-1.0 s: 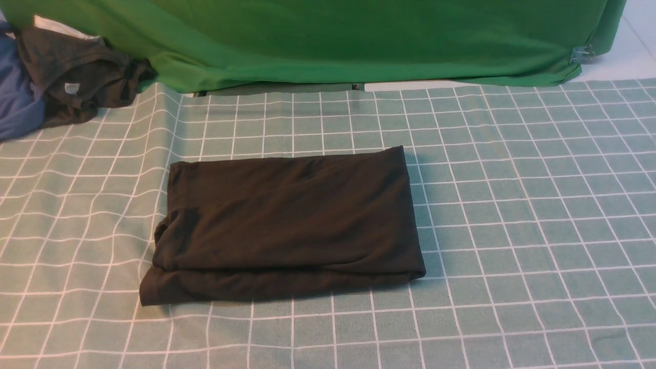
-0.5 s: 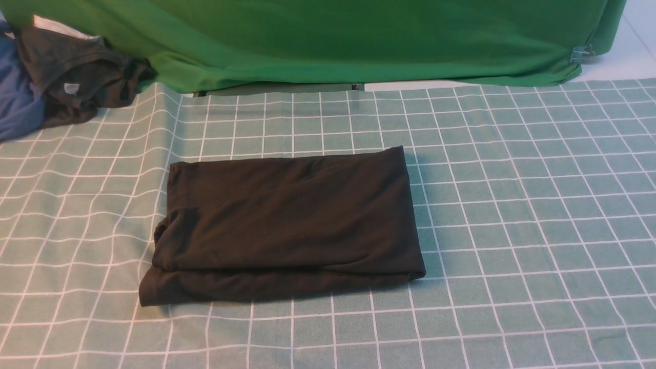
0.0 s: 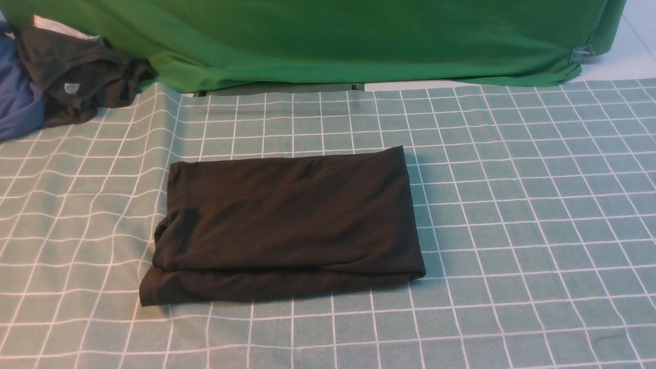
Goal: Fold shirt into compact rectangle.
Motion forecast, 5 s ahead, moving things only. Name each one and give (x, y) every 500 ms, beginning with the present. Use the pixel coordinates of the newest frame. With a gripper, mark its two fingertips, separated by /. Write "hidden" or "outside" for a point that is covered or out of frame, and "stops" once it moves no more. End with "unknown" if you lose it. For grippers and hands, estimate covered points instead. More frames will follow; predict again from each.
robot's left gripper: outside outside (17, 288)/(18, 288) (27, 301)/(29, 301) stops

